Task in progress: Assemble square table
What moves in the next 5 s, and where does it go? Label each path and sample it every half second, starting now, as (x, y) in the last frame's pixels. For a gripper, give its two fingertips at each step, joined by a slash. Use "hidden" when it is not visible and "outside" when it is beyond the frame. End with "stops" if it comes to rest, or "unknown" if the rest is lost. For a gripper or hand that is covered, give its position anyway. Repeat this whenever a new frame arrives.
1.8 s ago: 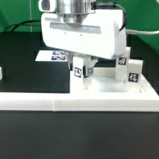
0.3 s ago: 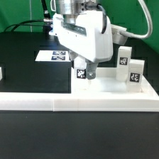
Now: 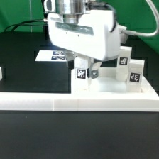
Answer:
gripper: (74, 69)/(90, 76) (68, 71)/(96, 74) (76, 71)/(87, 74) (83, 71)/(85, 76) (87, 72)/(82, 76) (83, 71)/(89, 79) (73, 71)/(95, 78) (75, 72)/(90, 76) (79, 72)/(83, 76) (84, 73)/(80, 77) (81, 71)/(80, 79)

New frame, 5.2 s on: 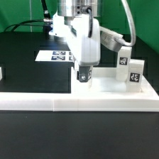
white table leg with tags: (83, 76) (83, 76) (82, 76) (81, 76) (81, 76) (82, 76) (82, 77) (83, 77) (82, 77) (80, 76) (80, 77)
gripper: (78, 71)/(83, 79) (73, 71)/(91, 78) (69, 70)/(93, 75) (77, 72)/(86, 74) (85, 74)/(85, 79) (89, 76)/(83, 81) (78, 70)/(77, 79) (72, 70)/(81, 79) (72, 71)/(97, 76) (78, 72)/(89, 75) (81, 72)/(86, 77)

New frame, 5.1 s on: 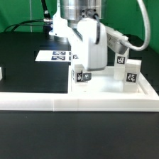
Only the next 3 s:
gripper: (82, 73)/(86, 78) (86, 73)/(83, 78) (89, 74)/(82, 79) (89, 73)/(82, 78) (92, 70)/(79, 80) (99, 53)/(88, 62) (98, 53)/(88, 63)

